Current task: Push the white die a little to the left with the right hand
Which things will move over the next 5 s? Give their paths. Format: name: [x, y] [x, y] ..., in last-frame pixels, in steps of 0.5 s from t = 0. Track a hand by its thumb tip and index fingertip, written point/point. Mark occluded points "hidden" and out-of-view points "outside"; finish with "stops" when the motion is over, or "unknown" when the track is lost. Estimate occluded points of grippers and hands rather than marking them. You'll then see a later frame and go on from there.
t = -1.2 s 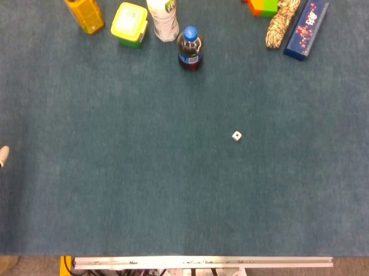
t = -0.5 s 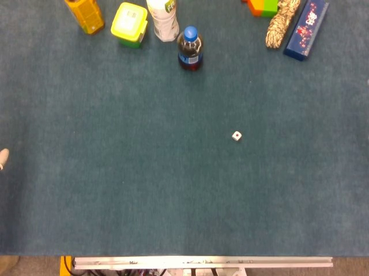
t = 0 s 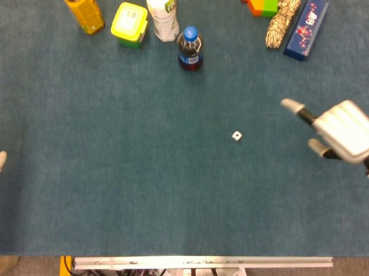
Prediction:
white die: [236, 136] [236, 136] [236, 136] [236, 136] [233, 134] [228, 131] [228, 132] [224, 130] [219, 128] stops
right robot hand: [310, 141]/[283, 102] [286, 155]/[253, 122] [280, 164]/[247, 134] [275, 167]/[243, 139] [268, 162]/[237, 135] [260, 159]/[229, 130] [261, 160]/[231, 131] [258, 160]/[229, 131] [257, 150]/[227, 119] [300, 126]/[278, 85] outside

